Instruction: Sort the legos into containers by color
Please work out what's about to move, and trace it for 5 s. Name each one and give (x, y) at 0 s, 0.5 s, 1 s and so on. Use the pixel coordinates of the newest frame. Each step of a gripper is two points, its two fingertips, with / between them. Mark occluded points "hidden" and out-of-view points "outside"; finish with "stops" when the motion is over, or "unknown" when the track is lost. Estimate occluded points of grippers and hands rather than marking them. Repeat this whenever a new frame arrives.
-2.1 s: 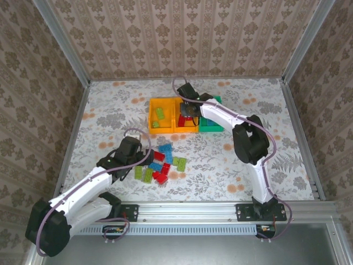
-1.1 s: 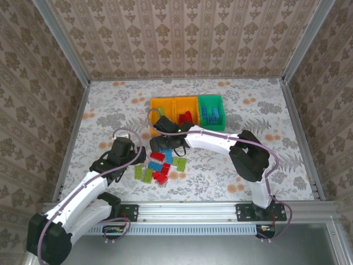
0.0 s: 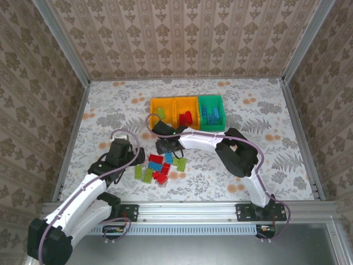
orange bin: (187, 114) (187, 114) (187, 114) (187, 114) (187, 114) (187, 113) (189, 113) (192, 119) stops
green bin: (212, 113) (212, 113) (212, 113) (212, 113) (212, 113) (212, 113) (214, 114) (218, 121) stops
blue lego brick: (165, 148) (170, 144) hidden hidden hidden (214, 121) (217, 123) (220, 130) stops
robot's left gripper: (119, 154)/(139, 151) (120, 156)/(140, 153) (120, 156)/(140, 153) (121, 156)/(140, 154) (121, 156)/(141, 154) (122, 156)/(141, 154) (123, 160)/(143, 157) (118, 165)/(137, 158) (119, 171)/(134, 157) (122, 172)/(132, 155) (124, 171)/(132, 156)
robot's right gripper: (162, 148)/(173, 145) (178, 129)/(189, 128) (205, 117)/(217, 118) (205, 116)/(222, 116) (215, 111)/(230, 112) (222, 115)/(228, 116) (225, 119)/(228, 119) (228, 126)/(231, 126) (222, 127)/(233, 128) (221, 129)/(234, 130) (223, 132)/(236, 133)

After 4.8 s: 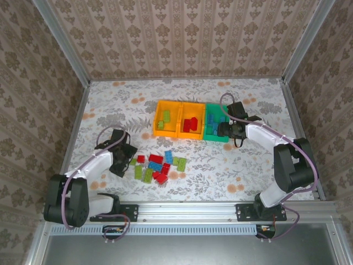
long green lego brick: (131, 161) (130, 162) (130, 161) (132, 147) (133, 131) (134, 131) (134, 131) (134, 131) (139, 127) (150, 119) (161, 110)
robot's left gripper: (123, 170)/(132, 154) (124, 171)/(131, 159) (126, 166)/(130, 160) (128, 142)/(132, 136) (139, 111)/(146, 106) (127, 133)/(137, 124) (131, 135)/(140, 126) (131, 136)/(138, 129) (131, 136)/(136, 132) (132, 131)/(137, 129) (157, 108)/(163, 107)
robot's right gripper: (221, 132)/(235, 133) (226, 132)/(240, 134) (227, 133)/(241, 135) (225, 130)/(239, 133) (223, 130)/(236, 133) (225, 132)/(239, 136) (226, 135)/(240, 139) (227, 138)/(242, 142) (227, 136)/(243, 140) (228, 135)/(243, 139) (228, 133)/(243, 137)

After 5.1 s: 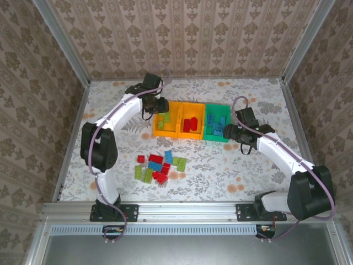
long green lego brick: (164, 113) (171, 125) stops
long green lego brick: (181, 165) (181, 165) (181, 165) hidden hidden hidden hidden (167, 123) stops
robot's left gripper: (160, 110)/(166, 109) (160, 112)/(174, 110) (143, 109)/(162, 106) (131, 119)/(149, 114) (131, 120)/(148, 115) (130, 122)/(148, 117) (127, 134)/(145, 129) (132, 149)/(150, 146) (134, 157)/(149, 155) (135, 162)/(147, 159) (138, 160)/(144, 159)
robot's right gripper: (228, 133)/(244, 137) (213, 139)/(229, 140) (179, 159)/(194, 156) (175, 168)/(190, 165) (176, 169)/(189, 166) (183, 164)/(188, 163) (170, 128)/(176, 128) (163, 120)/(172, 121) (160, 119)/(174, 121) (183, 115)/(197, 118) (186, 119)/(201, 122)

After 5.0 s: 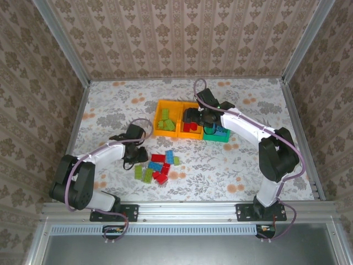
robot's left gripper: (138, 160)/(144, 159) (154, 125)/(159, 124) (185, 115)/(190, 116) (180, 118)/(196, 119) (154, 143)/(172, 147) (150, 154)/(167, 156) (150, 156)/(166, 158) (150, 157)/(165, 160) (153, 157)/(164, 159) (152, 149)/(162, 151) (174, 115)/(184, 117)
robot's right gripper: (186, 119)/(201, 122) (205, 123)/(221, 126) (219, 128)/(236, 133) (222, 130)/(239, 135) (220, 130)/(236, 136) stops

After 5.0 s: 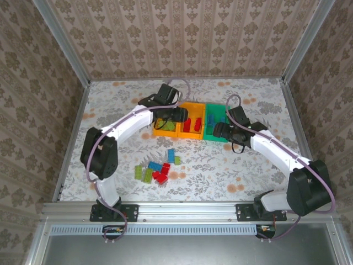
small green lego brick: (177, 160) (177, 160) (177, 160) (177, 160) hidden hidden hidden hidden hidden (173, 113) hidden
long green lego brick: (138, 172) (138, 172) (138, 172) (138, 172) (138, 172) (138, 172) (138, 172) (138, 172) (137, 173) (136, 172) (146, 156)
robot's left gripper: (175, 115)/(184, 117) (187, 112)/(196, 113) (171, 117)/(187, 117) (137, 126)/(155, 122) (133, 130)/(151, 125) (132, 136)/(150, 131) (127, 159)/(145, 153) (130, 172)/(145, 168) (130, 176)/(142, 172) (131, 175)/(138, 173) (142, 142)/(149, 140)
robot's right gripper: (218, 132)/(234, 137) (219, 135)/(235, 140) (200, 143)/(216, 144) (173, 158)/(185, 156) (178, 160)/(183, 159) (179, 149)/(182, 148) (171, 121)/(174, 121) (168, 115)/(178, 115) (168, 113)/(181, 114) (178, 117)/(192, 118) (182, 129)/(195, 129)

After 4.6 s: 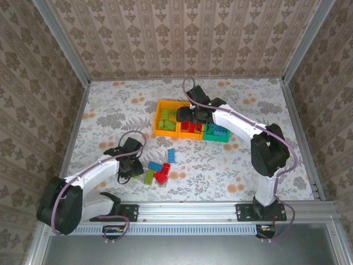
long green lego brick: (136, 172) (148, 153) (161, 133) (172, 117) stops
blue lego brick: (171, 156) (171, 156) (171, 156) (171, 156) (173, 155) (186, 146) hidden (214, 117) stops
robot's left gripper: (132, 174)/(139, 171) (146, 133)/(153, 131) (163, 113)/(169, 112) (162, 114)/(174, 111) (147, 113)/(162, 109) (135, 127)/(152, 122) (136, 146)/(153, 142) (135, 153)/(152, 148) (129, 152)/(147, 145) stops
robot's right gripper: (180, 118)/(194, 118) (181, 135)/(195, 134) (179, 149)/(193, 147) (167, 154)/(180, 153) (169, 156)/(178, 155) (182, 146)/(187, 146) (212, 123)/(217, 124) (208, 119)/(223, 120) (176, 154)/(191, 146) (159, 185)/(172, 171) (158, 185)/(168, 174)

